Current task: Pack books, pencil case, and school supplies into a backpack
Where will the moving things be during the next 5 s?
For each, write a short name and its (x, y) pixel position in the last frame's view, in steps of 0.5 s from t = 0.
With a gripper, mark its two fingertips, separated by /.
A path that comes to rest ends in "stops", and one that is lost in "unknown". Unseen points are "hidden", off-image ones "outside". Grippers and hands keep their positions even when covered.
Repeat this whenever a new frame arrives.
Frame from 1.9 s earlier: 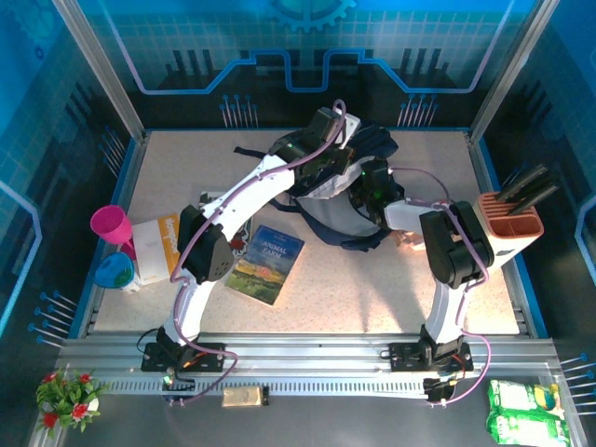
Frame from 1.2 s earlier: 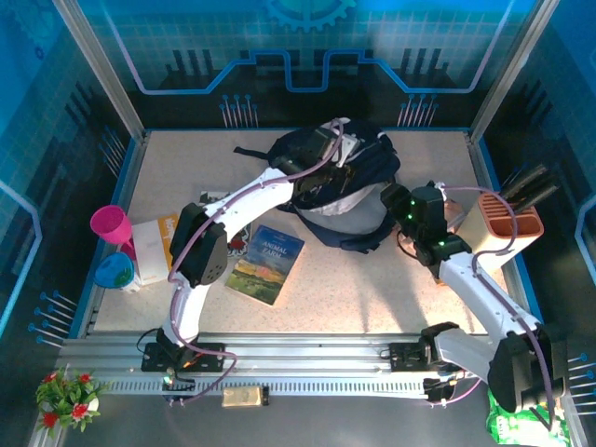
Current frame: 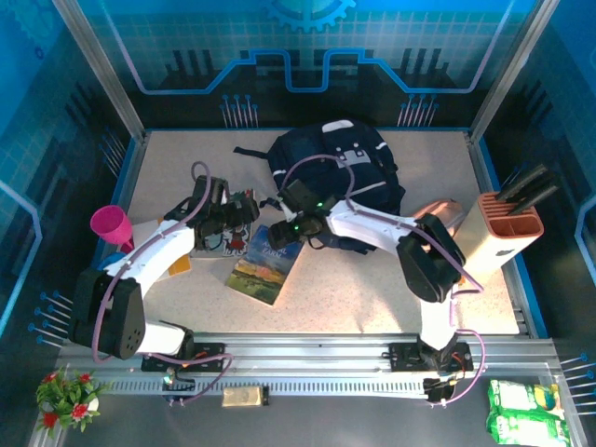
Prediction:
Animal Farm book: (265, 264) (265, 264) (277, 264) (281, 264) (281, 264) (283, 265) (286, 264) (289, 262) (278, 253) (264, 225) (263, 185)
left gripper: (257, 210)/(254, 218) (240, 205)/(237, 213) (242, 208)/(240, 216) (256, 230)/(248, 240) (266, 251)/(252, 261) (269, 260)/(255, 268) (275, 261)/(262, 268) (278, 256)/(270, 262) (267, 247)/(263, 251) (256, 224)/(253, 228) (253, 194)/(250, 197)
right gripper: (272, 241)/(275, 246) (262, 276)/(265, 278) (283, 274)/(286, 277) (294, 259)/(297, 263) (300, 254)/(303, 258) (302, 257)/(305, 260) (303, 257)/(306, 260) (304, 256)/(307, 259) (297, 245)/(301, 251) (299, 218)/(306, 230) (291, 193)/(304, 211)

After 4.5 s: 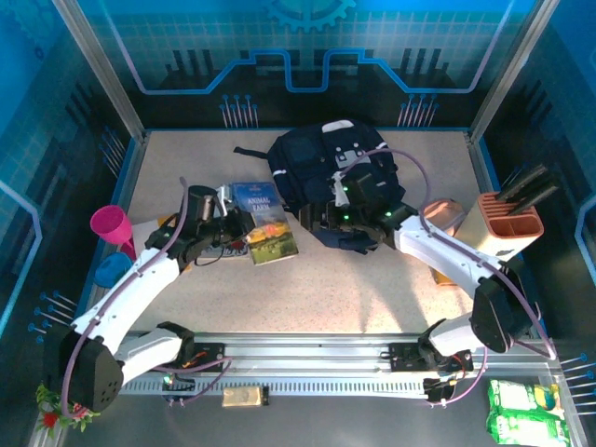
Animal Farm book: (264, 223) (263, 184) (264, 159) (267, 157) (283, 158) (332, 164) (402, 175) (424, 186) (425, 190) (431, 193) (431, 196)
left gripper: (255, 223)/(252, 226) (253, 192)/(250, 196) (253, 168)/(251, 172) (256, 166)/(253, 170) (263, 164)/(257, 174) (294, 175)/(285, 189) (349, 203)/(336, 210) (361, 215)/(348, 223) (358, 221)/(352, 226) (354, 208)/(350, 212) (350, 192)/(347, 195)
right gripper: (300, 216)/(307, 228) (290, 192)/(303, 210) (286, 176)/(290, 196) (288, 175)/(291, 188) (303, 175)/(305, 183) (345, 184)/(347, 188) (401, 199)/(403, 203) (419, 205)/(421, 209) (420, 208)/(422, 212) (424, 210)/(426, 213) (424, 211)/(426, 215)

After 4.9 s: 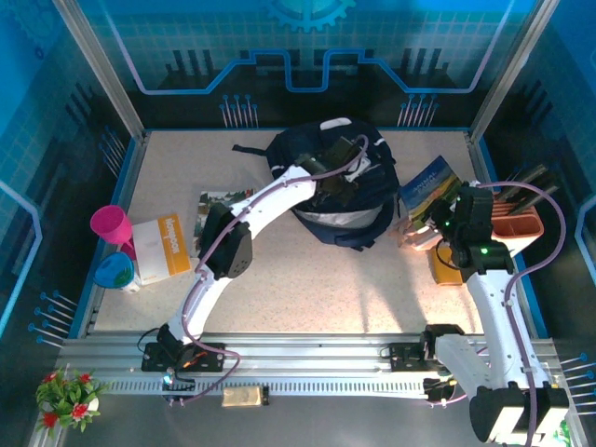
Animal Farm book: (436, 195) (416, 201) (395, 203) (368, 190) (340, 177) (328, 174) (329, 174) hidden hidden hidden hidden
teal illustrated storybook: (223, 224) (223, 224) (223, 224) (223, 224) (223, 224) (223, 224) (223, 224) (223, 224) (223, 225) (223, 226) (234, 245)
left gripper: (351, 197)/(348, 200) (347, 178)/(344, 182) (343, 163)/(340, 167) (339, 160)/(336, 164) (336, 157)/(333, 161) (331, 154)/(328, 158) (328, 160)/(325, 163) (314, 168)/(305, 178) (290, 187)/(269, 203) (260, 214)/(227, 233) (264, 237)/(229, 260)
right gripper: (427, 210)/(429, 214) (414, 214)/(416, 217) (398, 214)/(400, 217) (374, 202)/(376, 205) (350, 190)/(352, 193) (340, 184)/(343, 193) (352, 189)/(357, 202) (359, 191)/(364, 203) (354, 191)/(359, 202) (342, 191)/(347, 201) (328, 196)/(332, 205)

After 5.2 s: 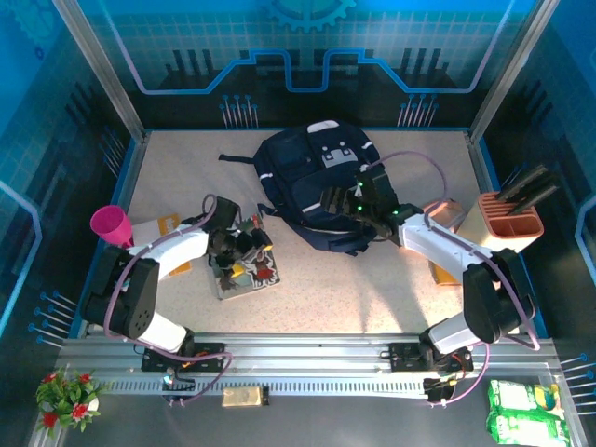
teal illustrated storybook: (241, 258) (242, 259) (242, 259) (242, 259) (243, 260) (253, 253) (257, 251) (251, 227) (245, 202) (251, 184) (266, 172)
left gripper: (271, 248)/(237, 273) (246, 220)/(214, 247) (234, 242)/(202, 269) (234, 246)/(206, 271) (237, 248)/(213, 270) (240, 241)/(224, 258) (241, 243)/(230, 255) (235, 224)/(227, 233) (230, 205)/(225, 211) (237, 191)/(233, 196) (252, 181)/(248, 185)
right gripper: (321, 199)/(325, 207) (277, 212)/(279, 219) (258, 235)/(260, 239) (256, 244)/(259, 247) (259, 249)/(262, 251) (260, 247)/(263, 250) (263, 245)/(265, 248) (273, 223)/(278, 229) (284, 201)/(291, 211) (291, 189)/(298, 203) (294, 184)/(301, 203)

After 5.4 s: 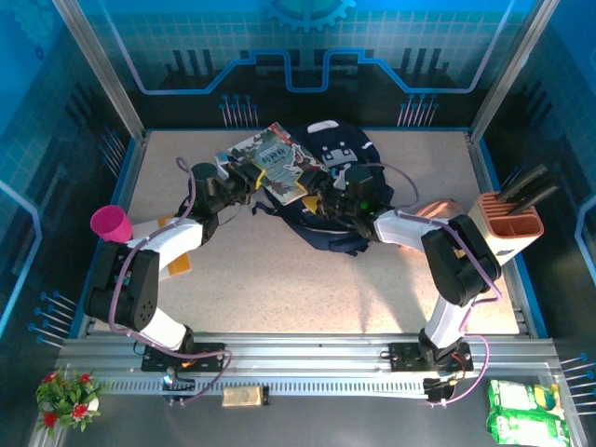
teal illustrated storybook: (277, 163) (280, 162) (286, 166) (343, 157) (398, 162) (412, 174) (416, 174) (422, 178) (416, 182) (386, 179) (358, 175)
left gripper: (264, 173)/(260, 178) (266, 171)/(262, 177) (269, 172)/(261, 191) (301, 176)/(287, 193) (347, 207)/(332, 214) (350, 218)/(337, 225) (347, 220)/(340, 225) (336, 202)/(333, 205) (327, 175)/(324, 179) (330, 169)/(327, 173) (330, 167)/(327, 171)
right gripper: (297, 181)/(304, 202) (302, 176)/(306, 186) (305, 180)/(308, 184) (353, 174)/(356, 178) (397, 183)/(399, 187) (410, 194)/(412, 198) (413, 194)/(415, 198) (417, 198)/(419, 202) (415, 200)/(417, 204) (394, 195)/(396, 199) (371, 190)/(373, 193)

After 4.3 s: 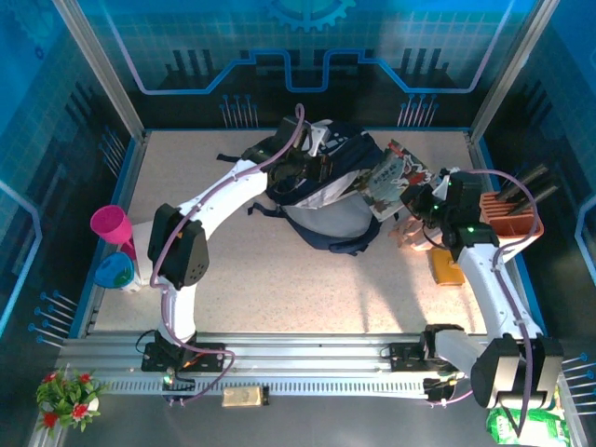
teal illustrated storybook: (395, 181) (367, 176) (339, 172) (326, 170) (327, 171) hidden hidden hidden hidden hidden hidden
white and orange book: (160, 249) (160, 249) (160, 249) (160, 249) (160, 249) (160, 249) (160, 249) (160, 248) (162, 247) (191, 245) (226, 247)
left gripper: (330, 170)/(327, 173) (330, 168)/(327, 172) (330, 166)/(327, 170) (329, 166)/(326, 170) (328, 171)/(325, 175) (303, 183)/(298, 188) (258, 201)/(247, 213) (214, 227)/(190, 253) (212, 229)/(182, 259) (239, 228)/(210, 257) (273, 231)/(243, 259)
right gripper: (402, 197)/(404, 200) (379, 191)/(380, 195) (355, 186)/(357, 190) (343, 182)/(347, 191) (358, 187)/(363, 200) (364, 183)/(368, 197) (354, 174)/(359, 188) (343, 174)/(348, 186) (342, 175)/(346, 187) (340, 176)/(345, 188) (337, 177)/(342, 188)

